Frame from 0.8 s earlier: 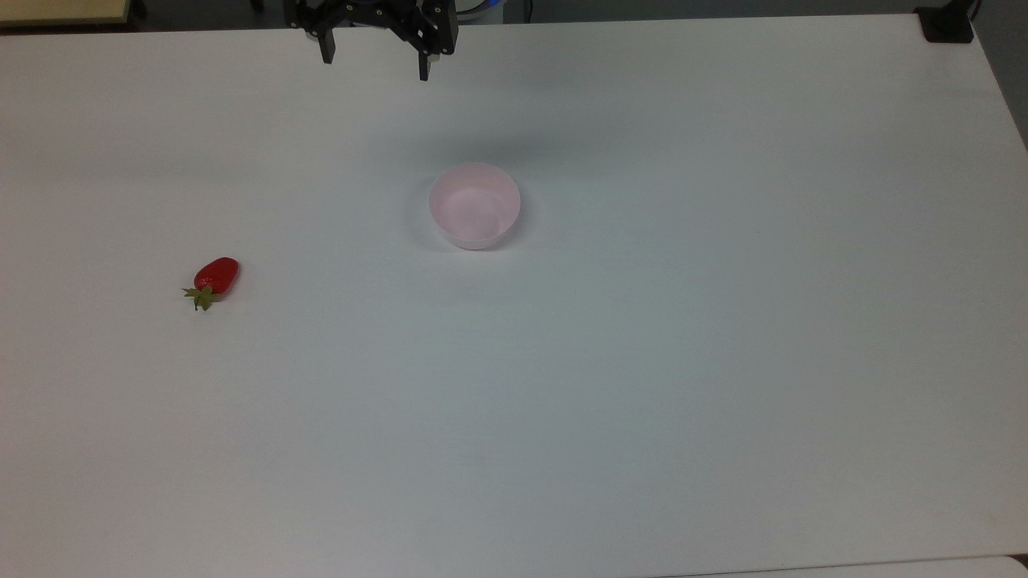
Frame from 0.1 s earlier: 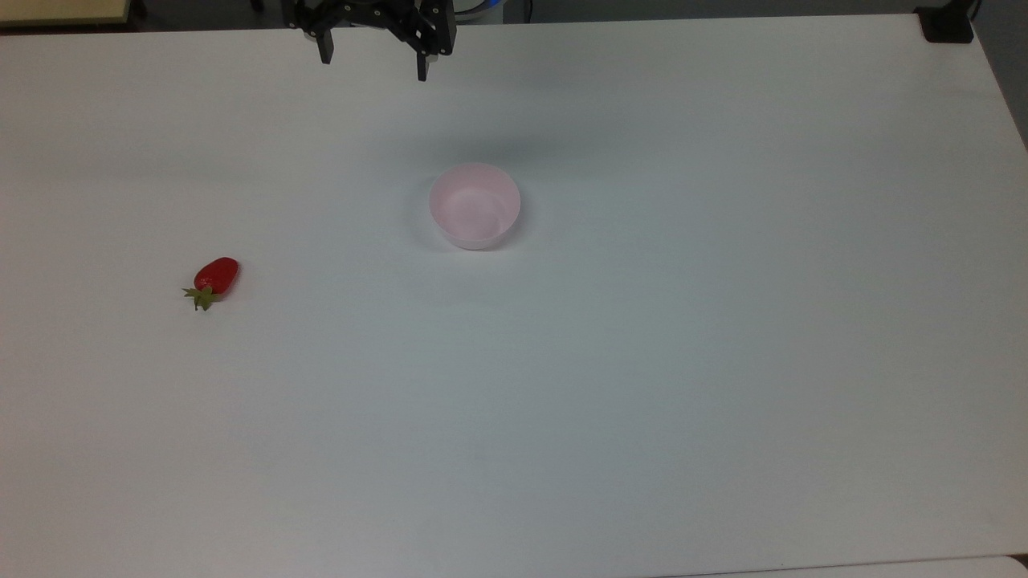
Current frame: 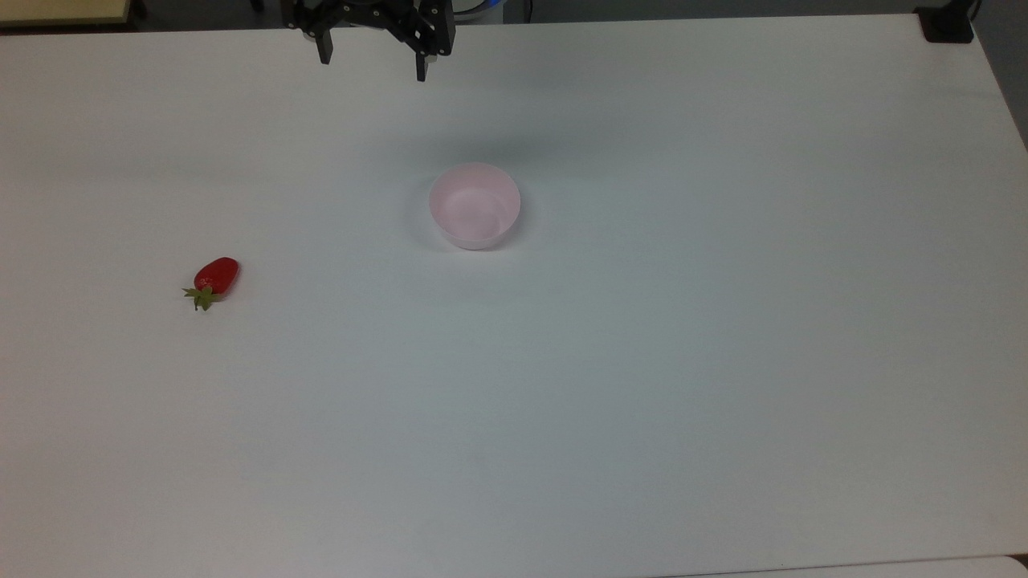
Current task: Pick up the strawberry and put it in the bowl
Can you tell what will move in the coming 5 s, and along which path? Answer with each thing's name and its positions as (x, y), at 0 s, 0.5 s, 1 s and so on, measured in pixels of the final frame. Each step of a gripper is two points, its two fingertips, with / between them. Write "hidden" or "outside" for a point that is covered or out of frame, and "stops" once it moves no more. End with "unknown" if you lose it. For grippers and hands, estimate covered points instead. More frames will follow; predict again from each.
gripper: (333, 58)/(421, 74) (244, 78)/(326, 104) (173, 167)/(236, 197) (190, 245)/(245, 271) (193, 271)/(242, 294) (197, 275)/(238, 293) (199, 276)/(231, 290) (223, 266)/(260, 279) (175, 252)/(241, 267) (200, 278)/(256, 288) (210, 286)/(240, 292)

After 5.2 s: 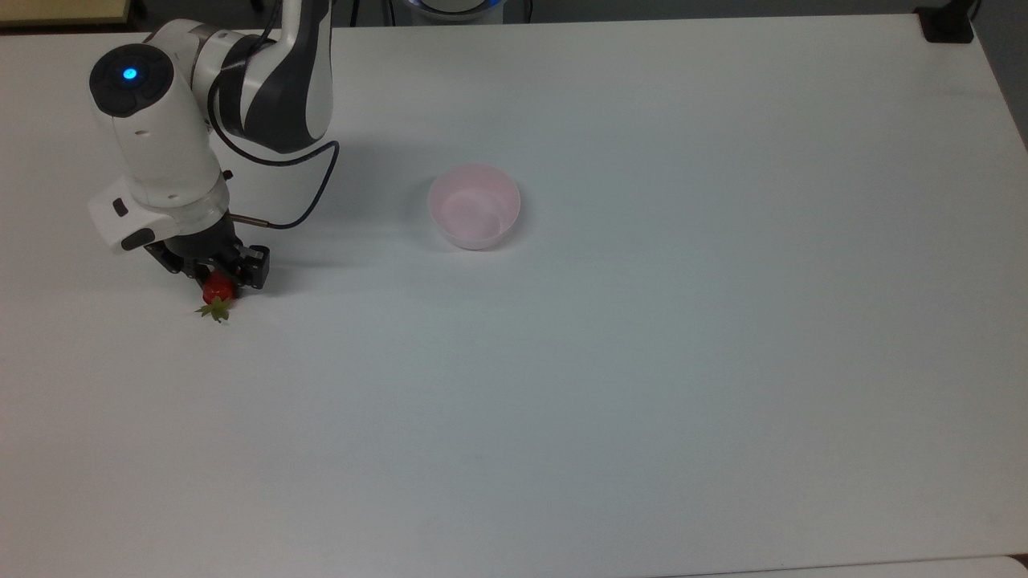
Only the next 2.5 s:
red strawberry: (218, 291) (278, 273) (404, 203) (465, 210) (483, 213) (483, 214)
gripper: (210, 287)/(240, 292) (265, 276)/(295, 279) (392, 194)/(423, 191) (429, 171)/(494, 159) (420, 146)/(498, 148) (345, 75)/(434, 90)

